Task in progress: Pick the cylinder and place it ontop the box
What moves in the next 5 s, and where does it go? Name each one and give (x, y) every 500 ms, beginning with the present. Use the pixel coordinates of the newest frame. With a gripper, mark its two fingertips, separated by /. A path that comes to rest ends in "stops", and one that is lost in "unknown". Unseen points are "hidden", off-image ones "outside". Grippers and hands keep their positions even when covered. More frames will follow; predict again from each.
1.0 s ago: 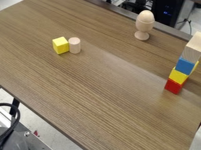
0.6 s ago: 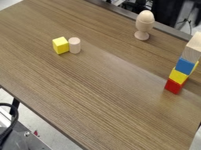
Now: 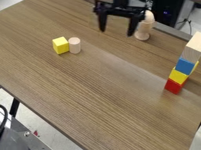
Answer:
black robot gripper: (102, 31)/(129, 36) (86, 32)/(111, 36) (82, 40)/(105, 43) (78, 45)/(99, 45) (76, 47)/(95, 43) (75, 47)/(91, 41) (73, 47)/(88, 41) (71, 52)/(85, 46) outside outside outside

